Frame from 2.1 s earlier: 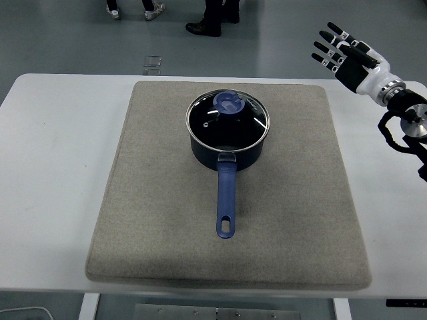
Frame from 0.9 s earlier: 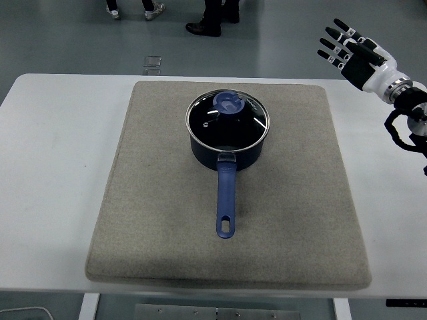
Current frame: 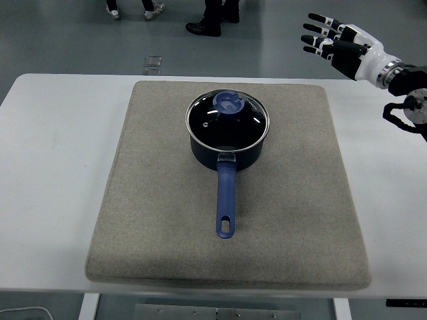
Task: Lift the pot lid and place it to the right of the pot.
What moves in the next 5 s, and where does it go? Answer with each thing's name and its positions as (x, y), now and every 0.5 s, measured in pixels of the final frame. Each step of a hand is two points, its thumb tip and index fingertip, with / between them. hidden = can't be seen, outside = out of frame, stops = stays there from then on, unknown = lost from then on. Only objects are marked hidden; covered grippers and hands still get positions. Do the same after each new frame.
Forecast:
right five-fingered robot hand: (316, 43)/(309, 15) (267, 58)/(265, 20) (249, 83)/(233, 44) (243, 108)/(209, 79) (238, 114)/(204, 87) (243, 115)/(209, 89) (246, 115)/(212, 89) (243, 115)/(212, 92) (243, 115)/(212, 94) stops

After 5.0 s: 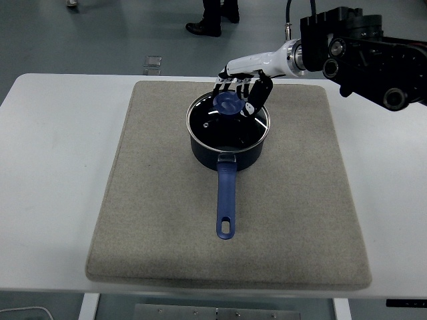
glass pot lid with blue knob: (228, 120) (229, 117) (232, 115) (237, 114) (239, 114) (246, 111) (270, 99) (300, 96) (316, 103) (314, 116) (308, 125)
right five-fingered robot hand: (242, 114)/(213, 97) (243, 110)/(215, 93) (246, 107)/(217, 91) (250, 106)/(220, 90) (251, 107)/(221, 90) (258, 103)/(229, 86) (280, 93)/(256, 72) (310, 91)/(290, 68) (325, 99)/(308, 76) (322, 113)/(307, 91) (314, 123)/(301, 100)

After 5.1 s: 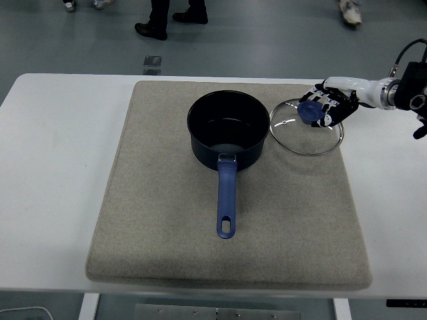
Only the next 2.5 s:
glass pot lid with blue knob: (307, 126) (300, 133) stops
right five-fingered robot hand: (313, 125)/(300, 101) (306, 132)/(293, 108) (312, 124)/(296, 90) (291, 70)/(289, 33) (280, 42)/(289, 14) (281, 47)/(292, 26)

